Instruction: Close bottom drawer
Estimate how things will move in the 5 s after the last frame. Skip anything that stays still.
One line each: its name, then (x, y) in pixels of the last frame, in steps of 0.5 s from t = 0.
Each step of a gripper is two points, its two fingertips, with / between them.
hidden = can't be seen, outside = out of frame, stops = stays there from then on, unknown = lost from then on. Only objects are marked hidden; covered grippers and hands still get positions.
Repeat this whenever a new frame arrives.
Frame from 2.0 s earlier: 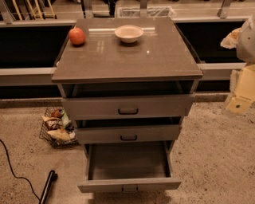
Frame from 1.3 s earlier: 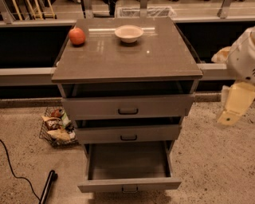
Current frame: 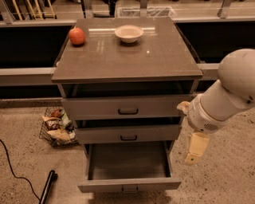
robot gripper with yellow fingers: (177, 107)/(187, 164) (174, 119)/(186, 172) (171, 132)/(184, 179) (168, 140)/(183, 185) (163, 146)/(178, 188) (155, 154)/(171, 193) (147, 160)/(164, 196) (145, 163)/(161, 198) (143, 166)/(160, 200) (146, 179)/(154, 199) (149, 192)/(150, 196)

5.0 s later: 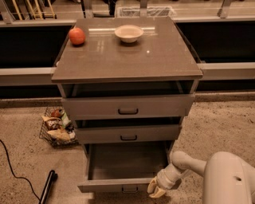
grey bottom drawer with black handle: (129, 166) (129, 166) (129, 166) (129, 165) (129, 165) (129, 160) (129, 158) (129, 157) (129, 157) (129, 153) (129, 150)
robot gripper with yellow fingers: (149, 192)/(150, 196) (149, 195)/(150, 197) (149, 196)/(150, 198) (149, 194)/(151, 199) (147, 190)/(153, 202) (146, 179)/(161, 202) (147, 177)/(161, 202) (148, 177)/(155, 198) (151, 179)/(152, 183) (151, 177)/(152, 179) (150, 173)/(151, 176)

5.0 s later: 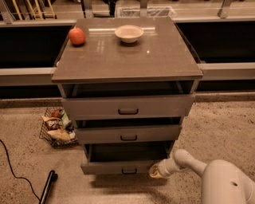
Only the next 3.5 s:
grey bottom drawer with black handle: (129, 150) (129, 149) (129, 149) (128, 142) (128, 142) (128, 140) stops
robot gripper with yellow fingers: (150, 173)/(151, 176) (150, 174)/(151, 176) (149, 167)/(151, 182) (150, 158)/(157, 188) (150, 156)/(155, 186) (150, 155)/(154, 181) (149, 158)/(151, 173) (148, 159)/(151, 173)

